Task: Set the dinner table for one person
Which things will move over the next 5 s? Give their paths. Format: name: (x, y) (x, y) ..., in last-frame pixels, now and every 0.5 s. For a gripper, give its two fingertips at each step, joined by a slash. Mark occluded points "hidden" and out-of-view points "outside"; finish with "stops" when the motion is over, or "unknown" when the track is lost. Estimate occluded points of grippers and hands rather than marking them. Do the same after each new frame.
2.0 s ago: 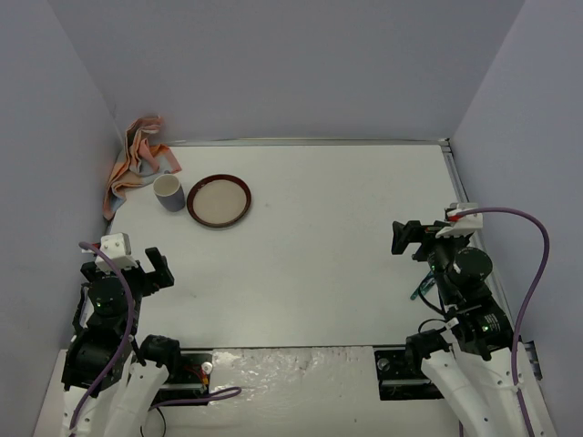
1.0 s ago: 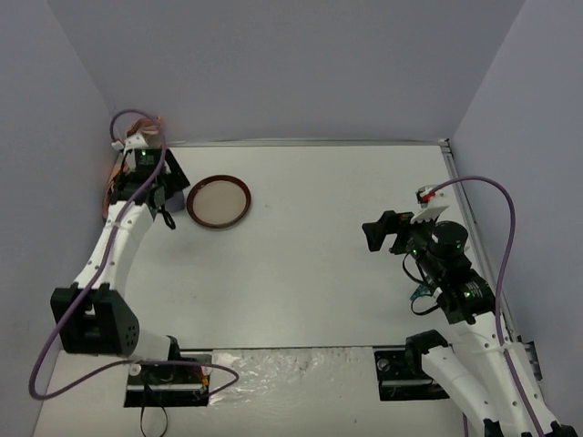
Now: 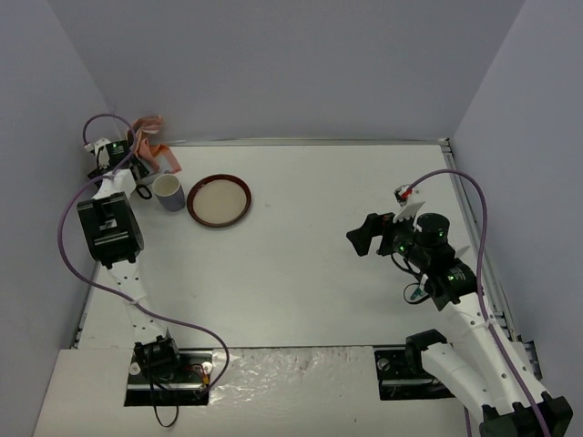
orange and grey checkered cloth: (138, 164) (139, 162) (136, 160) (124, 164) (218, 168) (296, 185) (311, 271) stops
robot's left gripper: (113, 193)/(135, 176) (122, 186)/(140, 173) (129, 179)/(129, 179) (82, 122)/(82, 122) (154, 86)/(154, 86) (298, 164)/(298, 164) (266, 244)/(289, 249) (237, 264)/(266, 266) (233, 289)/(258, 291) (250, 287)/(267, 289) (257, 293)/(259, 293)
robot's right gripper: (348, 234)/(375, 227) (344, 235)/(369, 228) (343, 236)/(368, 229) (345, 235)/(369, 226) (351, 230)/(376, 219) (364, 228)/(392, 220) (362, 230)/(390, 228) (353, 243)/(381, 249) (358, 246)/(385, 253) (362, 245)/(389, 253) (363, 248)/(389, 257)

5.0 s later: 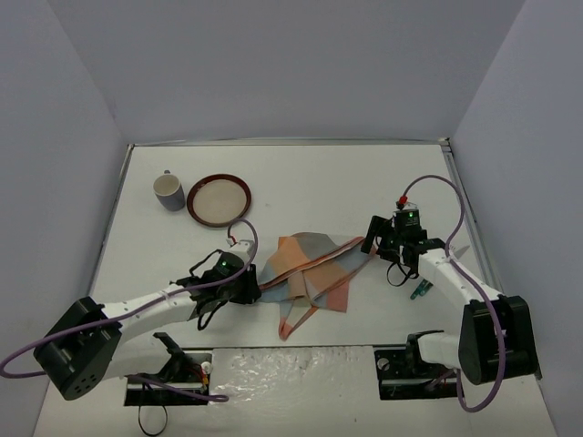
orange and grey checkered cloth: (311, 275) (312, 272) (309, 271) (303, 274) (303, 273) (301, 272) (299, 243) (301, 205) (303, 213) (308, 223) (313, 219)
robot's left gripper: (257, 292)/(260, 293) (260, 275)/(260, 275) (258, 261)/(258, 261) (255, 253)/(255, 253) (252, 255)/(252, 255) (250, 256)/(250, 256) (238, 242)/(238, 242) (218, 178)/(218, 178) (210, 201)/(210, 201) (220, 198)/(220, 198) (219, 193)/(219, 193)
robot's right gripper: (363, 248)/(389, 256) (361, 251)/(386, 259) (358, 249)/(381, 256) (352, 248)/(374, 254) (342, 238)/(363, 241) (347, 241)/(355, 242) (357, 221)/(357, 221) (391, 157)/(391, 157) (406, 180)/(406, 180) (399, 182)/(399, 182) (404, 183)/(404, 183)

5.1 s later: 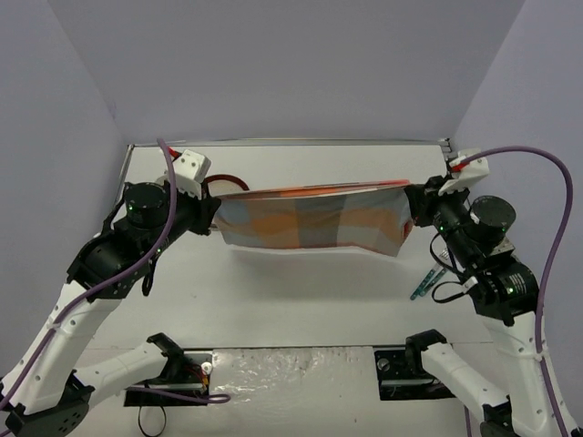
orange and grey checkered cloth: (314, 218) (315, 240) (323, 246) (332, 235) (343, 223) (344, 222) (344, 222) (344, 220) (343, 211) (339, 210) (334, 210)
robot's left gripper: (218, 200)/(218, 200) (226, 203)/(226, 203) (256, 200)/(256, 200) (272, 186)/(272, 186) (252, 164)/(278, 167) (241, 159)/(272, 160) (266, 225)/(295, 227) (270, 234)/(298, 235) (270, 227)/(297, 226) (247, 232)/(275, 229) (263, 214)/(292, 213)
robot's right gripper: (408, 185)/(408, 185) (405, 191)/(405, 191) (392, 194)/(392, 194) (399, 187)/(399, 187) (403, 158)/(426, 159) (398, 171)/(427, 178) (376, 222)/(403, 231) (372, 224)/(398, 234) (371, 212)/(397, 222) (363, 212)/(389, 220) (359, 214)/(386, 221)

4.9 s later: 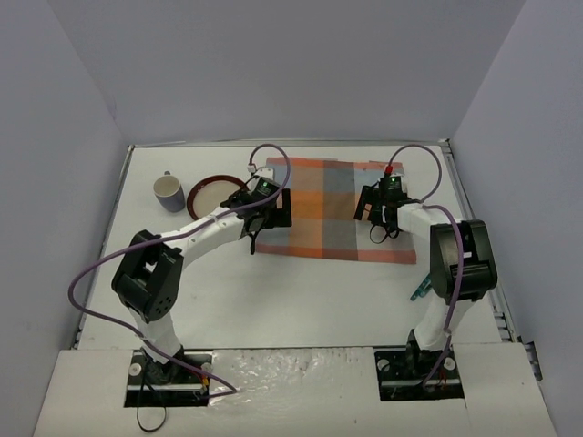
robot's left gripper: (257, 219)/(286, 218) (269, 226)/(296, 227) (259, 235)/(286, 232) (258, 236)/(285, 231) (259, 237)/(285, 231) (259, 238)/(286, 232) (261, 235)/(289, 230) (213, 204)/(239, 189) (192, 237)/(208, 217) (202, 224)/(212, 207) (204, 224)/(210, 214)
robot's right gripper: (359, 215)/(385, 222) (358, 209)/(386, 214) (354, 221)/(380, 225) (352, 220)/(379, 224) (353, 219)/(379, 224) (353, 219)/(380, 223) (355, 208)/(383, 212) (372, 169)/(402, 174) (354, 210)/(377, 213) (349, 214)/(371, 216) (347, 213)/(369, 214)

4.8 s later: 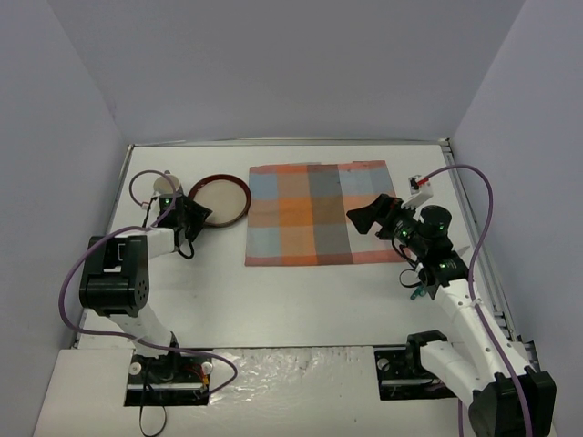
red-rimmed plate: (219, 201) (220, 200) (214, 210) (213, 226) (214, 237) (216, 235) (217, 235) (218, 228) (252, 217) (310, 189) (321, 194)
robot's left gripper: (204, 225)/(211, 212) (206, 222)/(207, 221) (200, 226)/(200, 226) (193, 245)/(193, 245) (195, 256)/(195, 256) (197, 257)/(197, 257) (199, 259)/(200, 258) (202, 257)/(202, 257) (198, 251)/(206, 228) (162, 241)/(188, 225) (151, 252)/(181, 239)
robot's right gripper: (348, 213)/(370, 215) (343, 213)/(365, 215) (309, 225)/(331, 224) (246, 233)/(270, 235) (228, 244)/(250, 248) (222, 248)/(242, 254) (222, 244)/(236, 248) (233, 237)/(235, 237) (257, 234)/(260, 236) (323, 189)/(325, 191) (335, 200)/(337, 202)

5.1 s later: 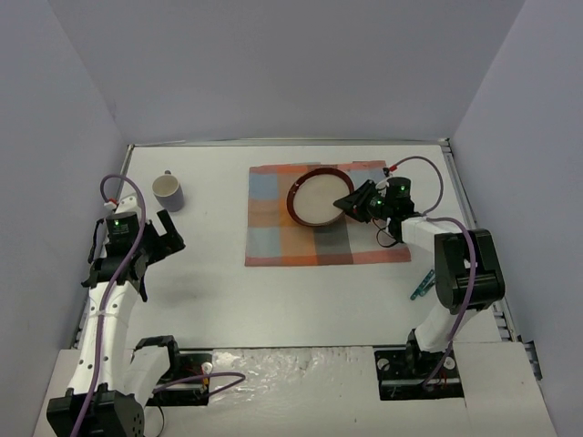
red-rimmed plate: (321, 197) (320, 203) (318, 207) (321, 207) stops
robot's left gripper: (150, 252)/(181, 239) (151, 253)/(181, 240) (151, 253)/(181, 240) (151, 253)/(181, 240) (151, 253)/(181, 240) (151, 253)/(181, 240) (138, 222)/(168, 207) (140, 199)/(162, 180) (153, 205)/(166, 191) (159, 204)/(166, 196) (163, 203)/(163, 203)
robot's right gripper: (335, 203)/(337, 205) (334, 209)/(336, 211) (332, 211)/(334, 213) (336, 210)/(339, 214) (336, 210)/(347, 219) (354, 203)/(378, 215) (374, 180)/(403, 188) (358, 197)/(387, 201) (355, 203)/(383, 205) stops

